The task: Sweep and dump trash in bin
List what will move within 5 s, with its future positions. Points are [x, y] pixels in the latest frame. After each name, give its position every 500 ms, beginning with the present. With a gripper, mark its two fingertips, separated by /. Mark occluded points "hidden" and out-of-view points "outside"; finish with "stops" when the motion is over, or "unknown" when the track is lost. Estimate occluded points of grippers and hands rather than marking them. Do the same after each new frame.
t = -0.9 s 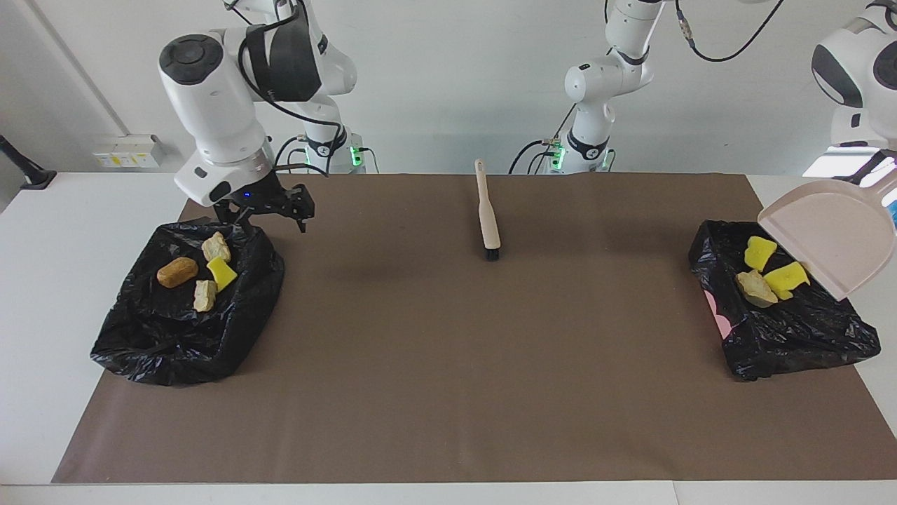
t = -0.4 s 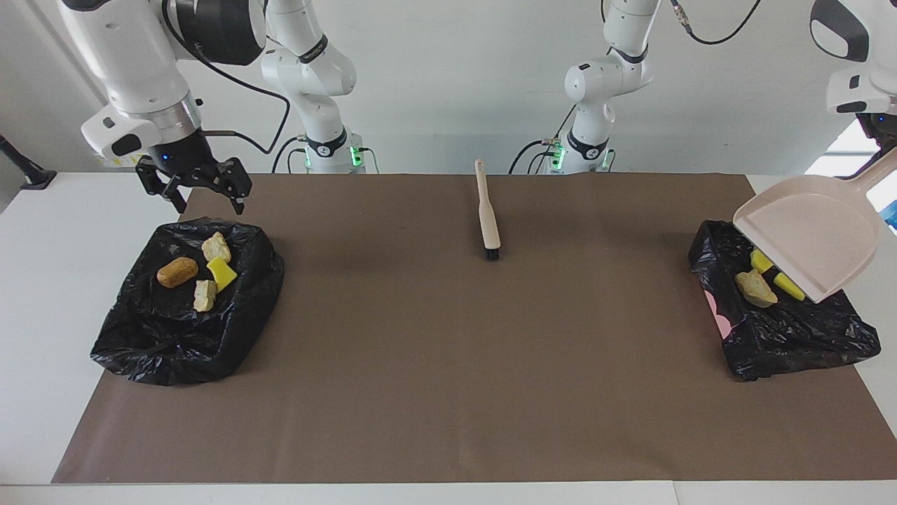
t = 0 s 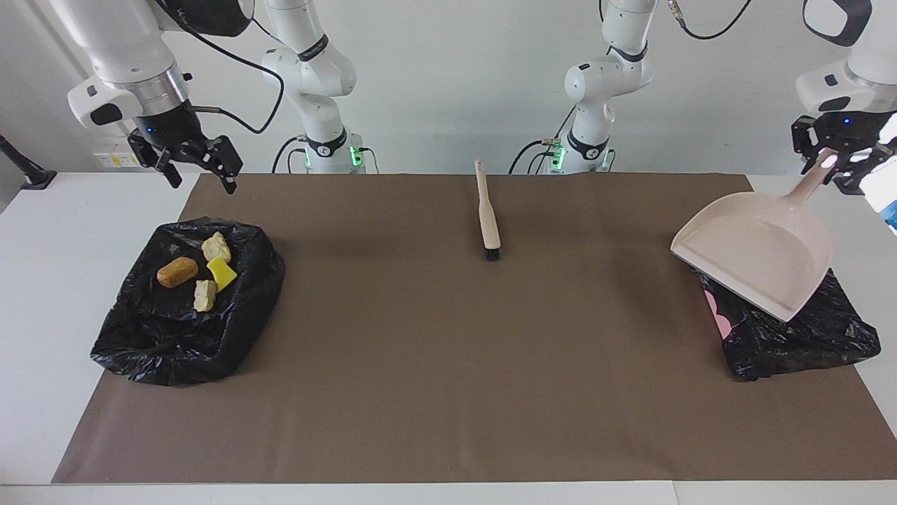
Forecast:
pale pink dustpan: [760, 248] [657, 280] [566, 314] [505, 331] [486, 333] stops
robot's left gripper: [809, 171]/[828, 179] [679, 202]/[696, 207] [578, 238]/[593, 242] [490, 267]/[504, 269] [481, 268]/[495, 270] [478, 269]/[493, 269] [485, 271]/[523, 269] [564, 255]/[606, 254] [631, 225]/[675, 228] [666, 185]/[716, 187] [680, 171]/[730, 173]
robot's right gripper: [180, 185]/[231, 190] [185, 183]/[235, 188] [191, 178]/[241, 183] stops

